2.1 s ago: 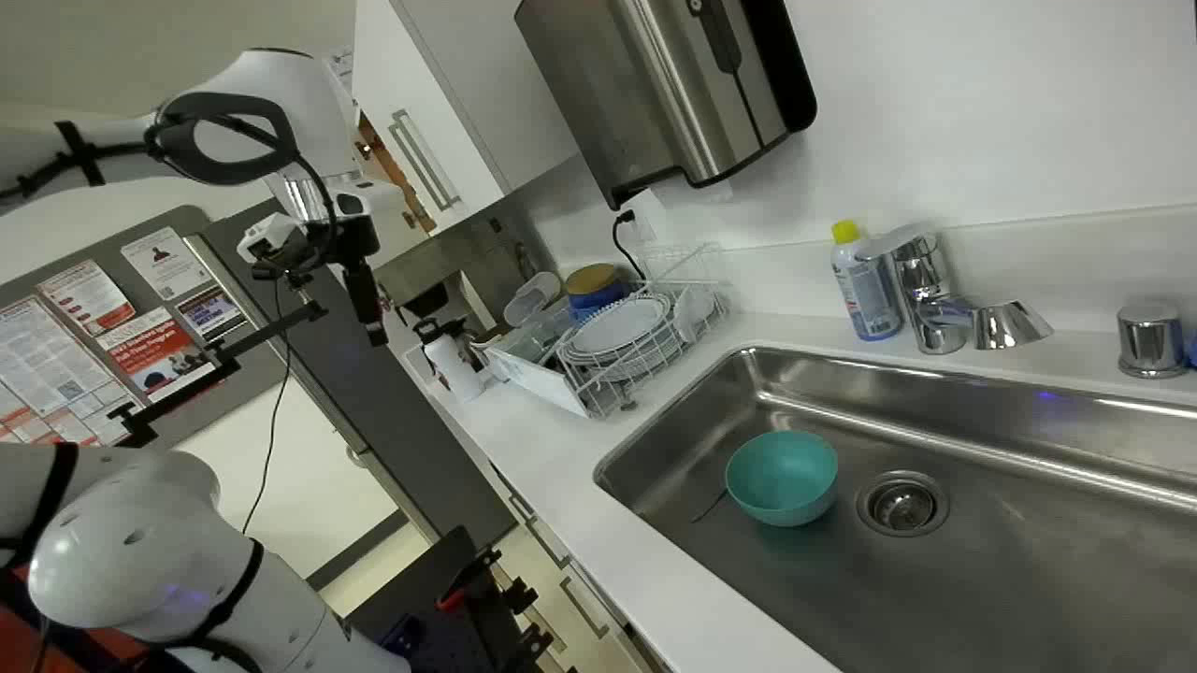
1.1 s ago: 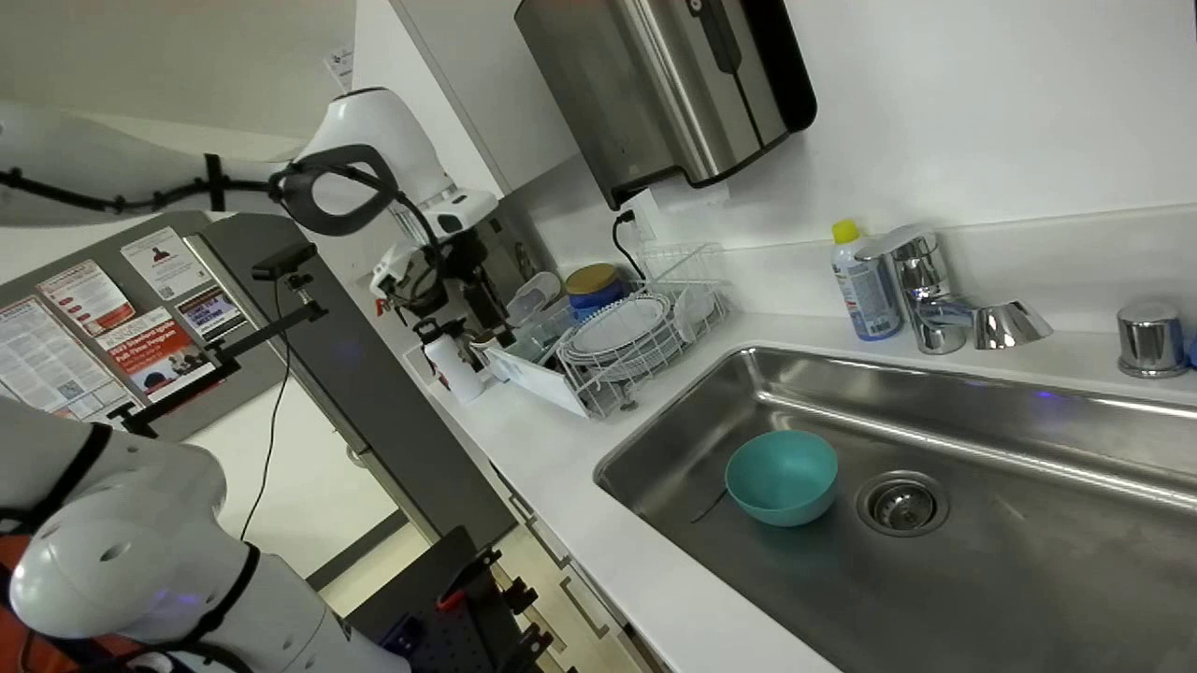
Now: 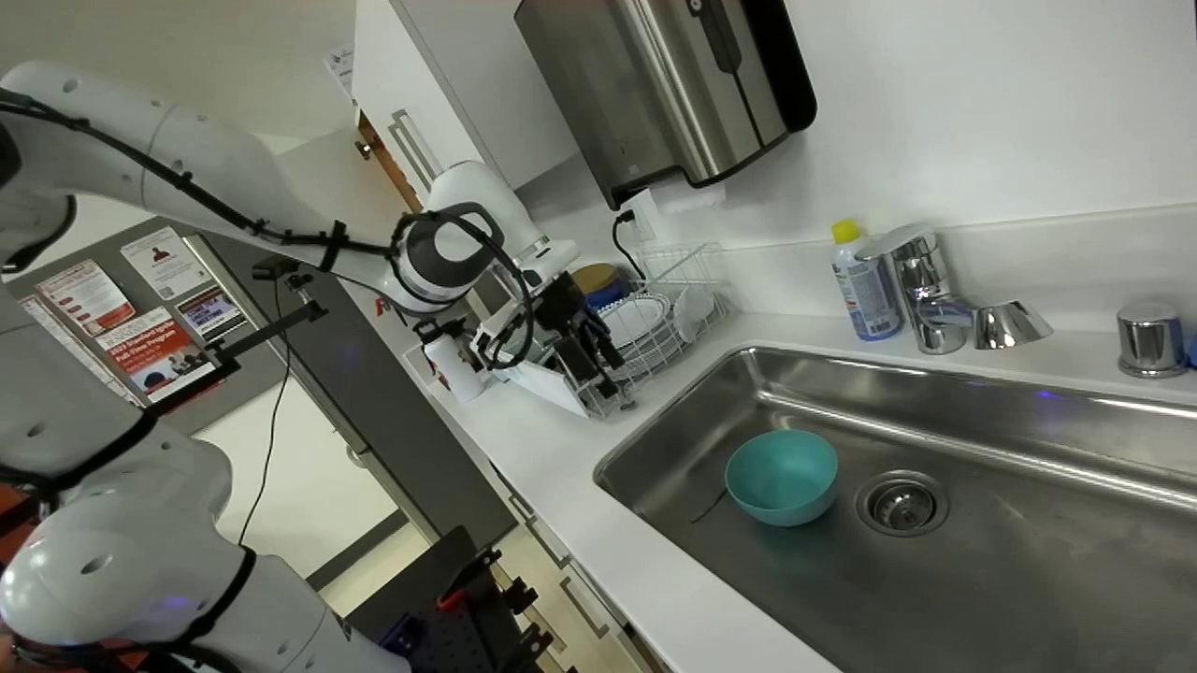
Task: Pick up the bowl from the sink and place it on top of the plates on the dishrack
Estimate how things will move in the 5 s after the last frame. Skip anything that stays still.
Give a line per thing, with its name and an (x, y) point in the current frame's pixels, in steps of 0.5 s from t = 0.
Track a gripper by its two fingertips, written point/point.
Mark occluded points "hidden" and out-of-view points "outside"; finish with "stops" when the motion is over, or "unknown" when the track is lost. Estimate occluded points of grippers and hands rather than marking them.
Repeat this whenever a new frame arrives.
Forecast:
teal bowl: (782, 479) (782, 479) (782, 479) (782, 479) (782, 478) (782, 472) (787, 464) (775, 451) (736, 418) (670, 368) (585, 318)
gripper: (614, 391)/(619, 365) (675, 417)/(673, 388) (738, 458)/(731, 427) (769, 491)/(762, 455) (785, 522)/(781, 488) (790, 511)/(789, 500) (794, 494)/(794, 492) (777, 473)/(777, 470) (735, 437)/(735, 434) (671, 384)/(671, 382) (590, 317)/(589, 316)

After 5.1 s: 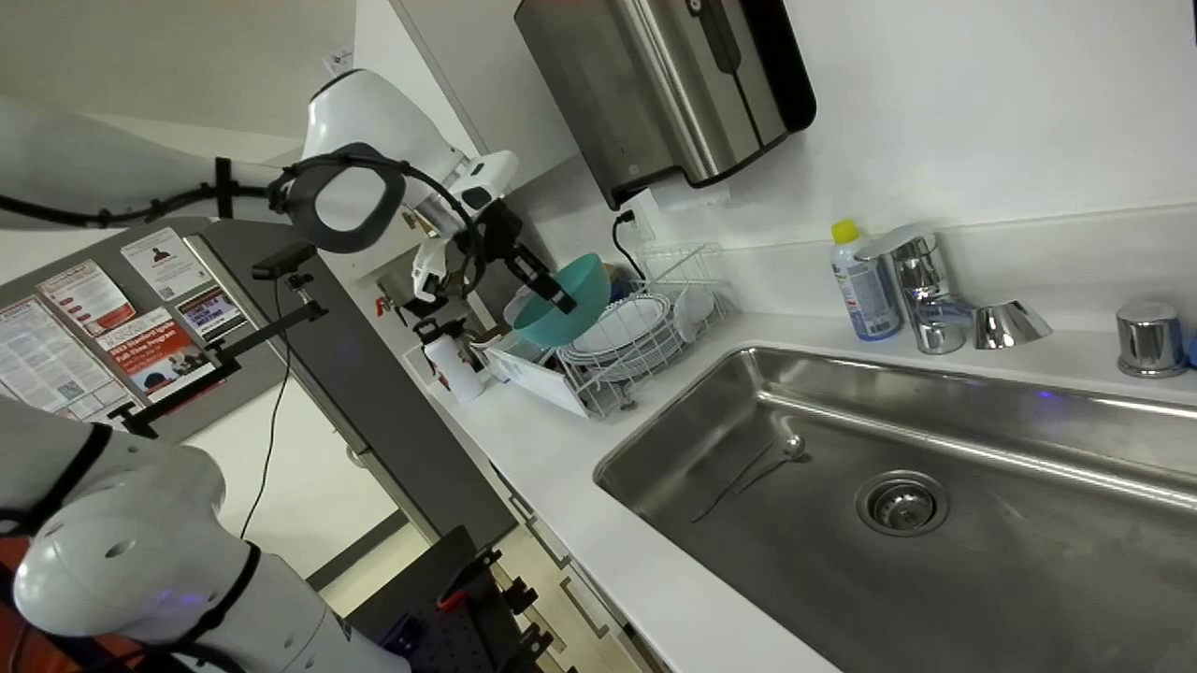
teal bowl: (561, 305) (529, 293) (511, 284) (517, 283) (531, 281) (535, 281) (548, 290) (563, 304) (573, 312) (577, 314) (581, 317)
gripper: (572, 306)/(571, 305) (533, 282)/(532, 281) (524, 280)/(522, 279) (529, 278)/(528, 278) (549, 276)/(547, 276) (551, 272)/(549, 272) (566, 277)/(565, 277) (583, 292)/(582, 292) (596, 297)/(595, 297) stops

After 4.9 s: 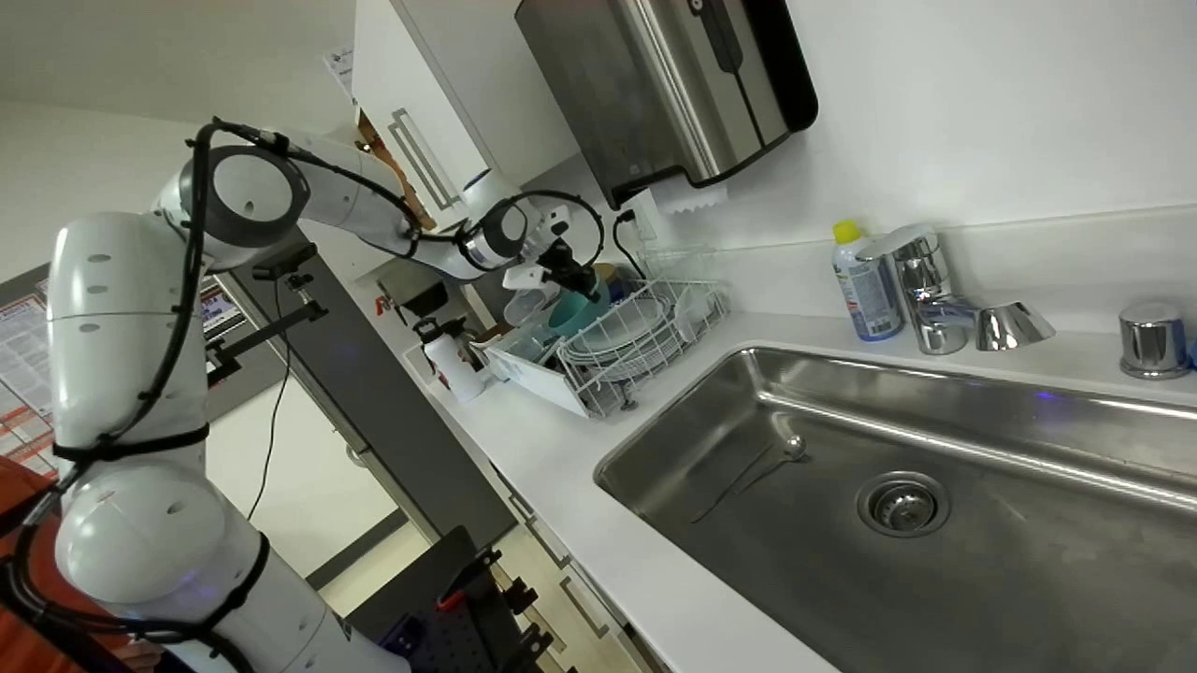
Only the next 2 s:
gripper: (597, 299)/(595, 299) (604, 306)/(599, 306) (608, 297)/(590, 296) (610, 285)/(585, 281) (606, 268)/(581, 262)

